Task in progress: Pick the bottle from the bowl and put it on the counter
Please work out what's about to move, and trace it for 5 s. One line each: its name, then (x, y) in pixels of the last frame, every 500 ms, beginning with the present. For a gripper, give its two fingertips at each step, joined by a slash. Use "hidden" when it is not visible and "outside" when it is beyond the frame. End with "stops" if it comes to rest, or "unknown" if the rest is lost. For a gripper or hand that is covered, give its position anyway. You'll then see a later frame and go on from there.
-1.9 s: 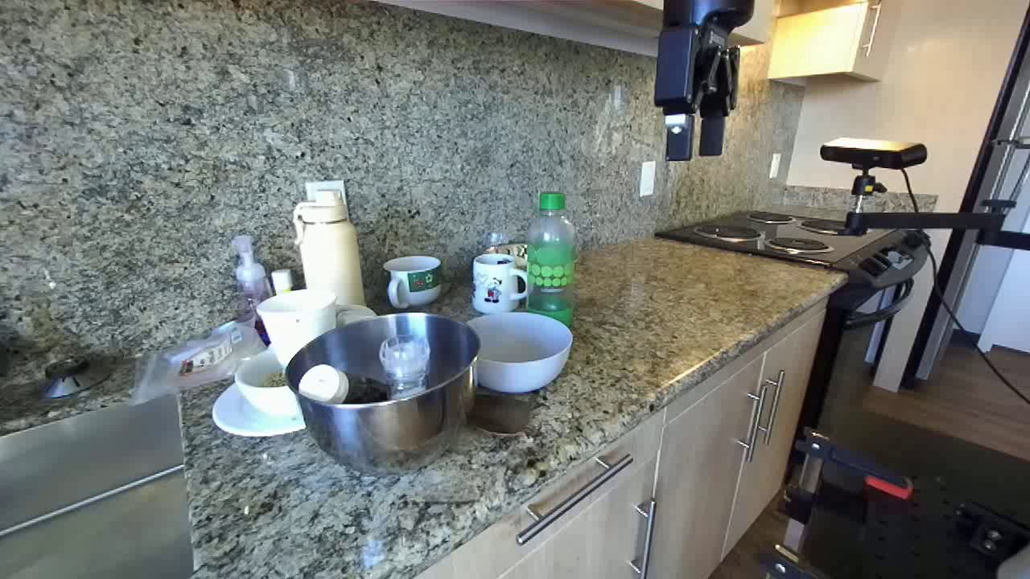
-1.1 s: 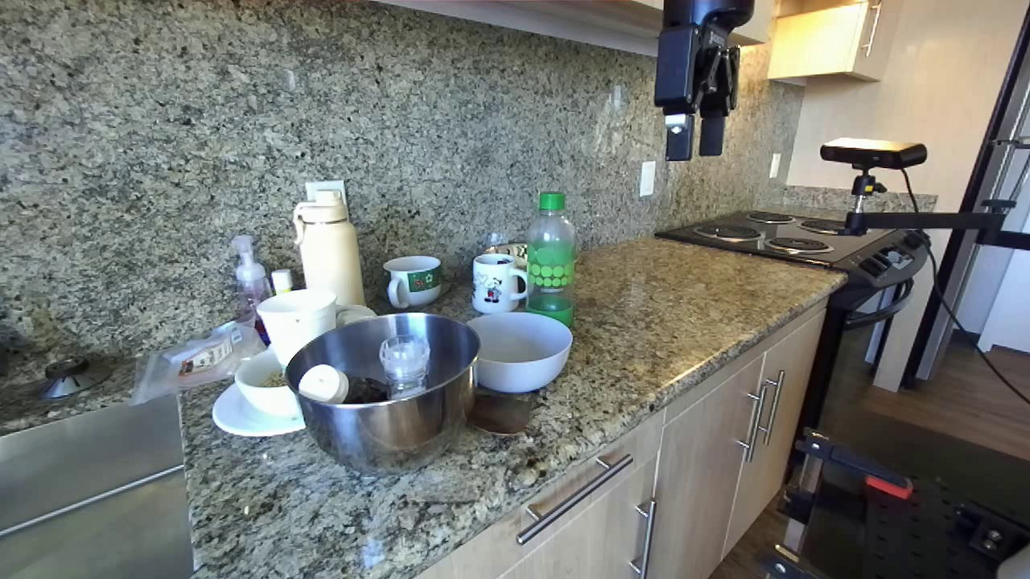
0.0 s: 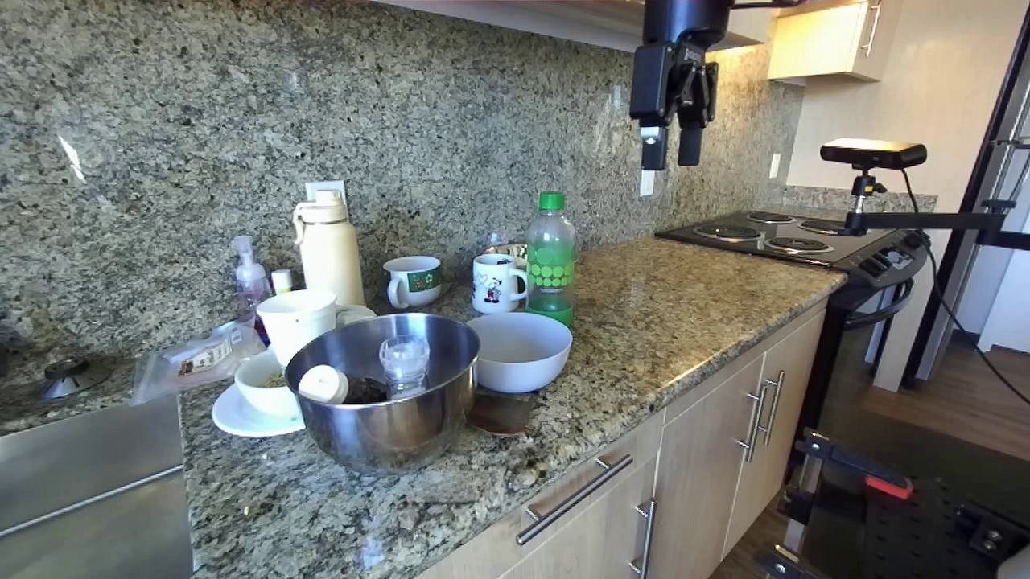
gripper: (684, 165)/(654, 169) (567, 180)/(529, 188) (483, 216)/(439, 229) (437, 242)/(388, 258) (419, 270)/(365, 287) (408, 301)/(346, 319) (422, 328)/(355, 351) (428, 339)/(361, 364) (429, 336)/(361, 358) (432, 324)/(363, 344) (440, 323)/(371, 345)

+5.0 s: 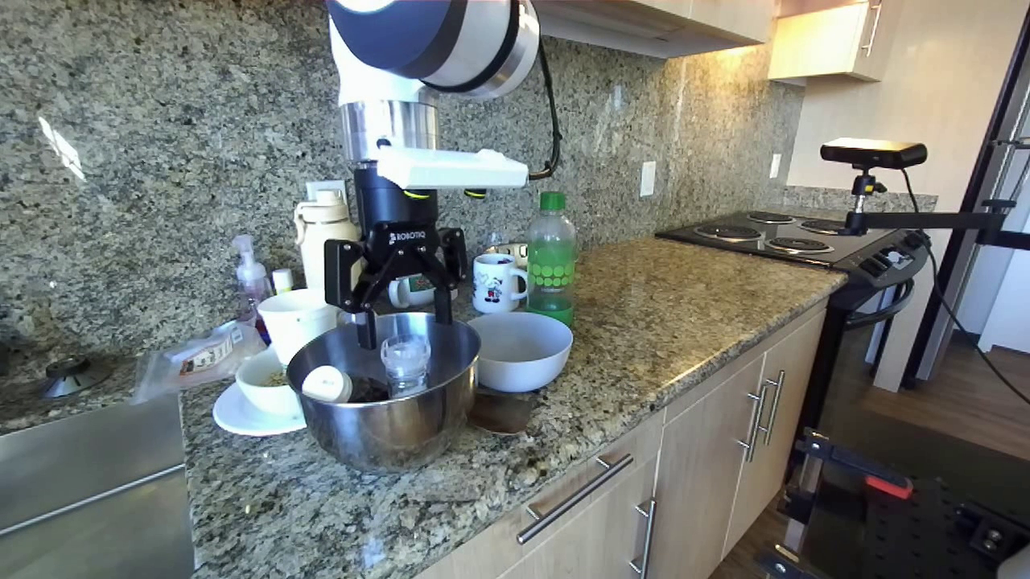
clear salt grinder bottle: (407, 384) (407, 384) (407, 384) (407, 384) (407, 384) (408, 383) (409, 375) (408, 322) (413, 251) (423, 220) (431, 241)
white-capped spice jar: (349, 392) (349, 392) (349, 392) (349, 392) (351, 393) (355, 395) (359, 397) (381, 404) (386, 404) (393, 402) (401, 398)
gripper: (440, 323)/(371, 345) (444, 328)/(377, 351) (442, 335)/(374, 358) (432, 336)/(364, 360) (434, 348)/(368, 373) (422, 363)/(382, 379) (423, 356)/(384, 371) (417, 294)/(378, 303) (418, 213)/(380, 213) (439, 183)/(403, 184) (444, 221)/(409, 226)

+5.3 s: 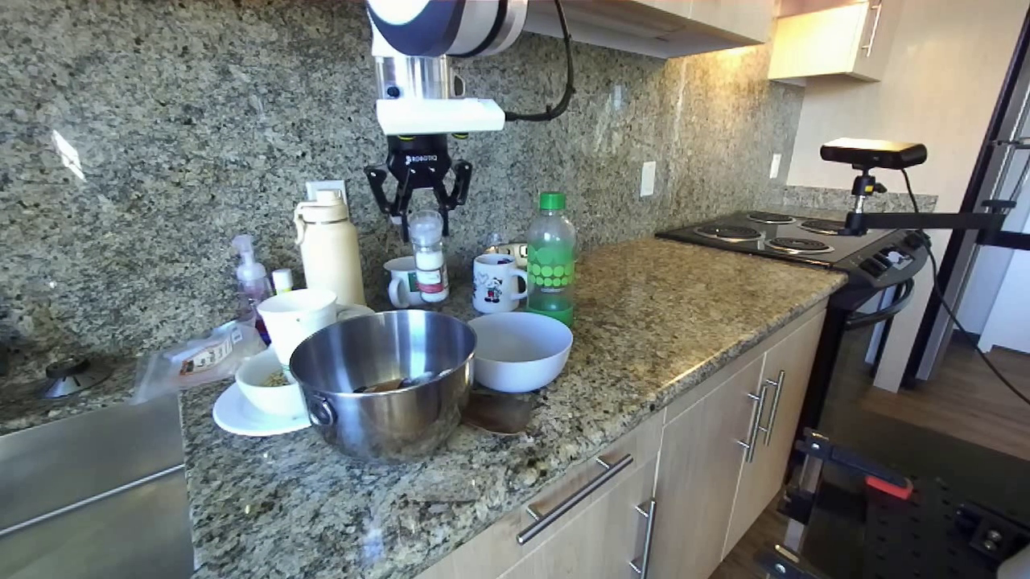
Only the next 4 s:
clear salt grinder bottle: (430, 257) (433, 265) (436, 272) (430, 284) (425, 293) (426, 302) stops
white-capped spice jar: (406, 396) (411, 392) (417, 388) stops
gripper: (440, 233)/(406, 238) (444, 236)/(412, 240) (447, 250)/(416, 254) (442, 266)/(411, 268) (439, 277)/(407, 279) (438, 282)/(405, 284) (445, 273)/(391, 275) (445, 267)/(390, 270) (507, 254)/(461, 259)

